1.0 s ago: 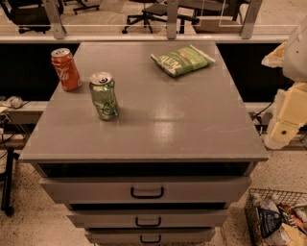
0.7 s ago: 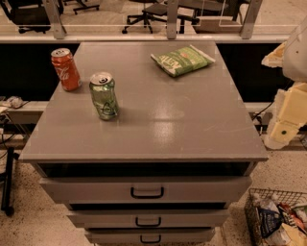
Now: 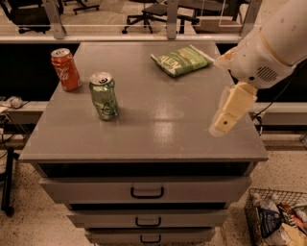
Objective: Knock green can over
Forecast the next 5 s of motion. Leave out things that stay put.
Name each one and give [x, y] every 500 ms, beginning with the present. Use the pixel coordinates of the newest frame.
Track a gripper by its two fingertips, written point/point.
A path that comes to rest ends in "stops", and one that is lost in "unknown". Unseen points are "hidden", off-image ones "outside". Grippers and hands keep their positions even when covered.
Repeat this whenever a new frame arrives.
green soda can: [104, 96] [104, 96] [104, 96] [104, 96] [104, 96] [100, 97] [102, 97] [121, 83] [141, 70] [157, 76] [165, 89]
robot gripper: [215, 133]/[215, 62] [171, 127]/[175, 66] [135, 128]/[142, 73] [112, 129]/[123, 74] [94, 128]/[108, 74] [89, 121]/[102, 82] [95, 108]/[104, 87] [116, 96]/[122, 72] [136, 85]/[141, 58] [156, 91]/[156, 63] [168, 102]/[162, 76]

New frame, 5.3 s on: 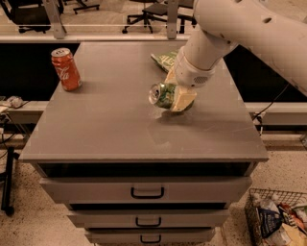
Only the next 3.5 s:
green soda can: [171, 97] [170, 103] [169, 109] [168, 111] [166, 109] [165, 106] [167, 109] [165, 107]
robot gripper: [176, 110]/[166, 84] [174, 117]/[162, 90] [174, 122]/[161, 95] [177, 128]/[158, 90] [185, 132]/[152, 77] [194, 129]/[163, 73] [211, 122]/[188, 65] [235, 112]/[221, 58]

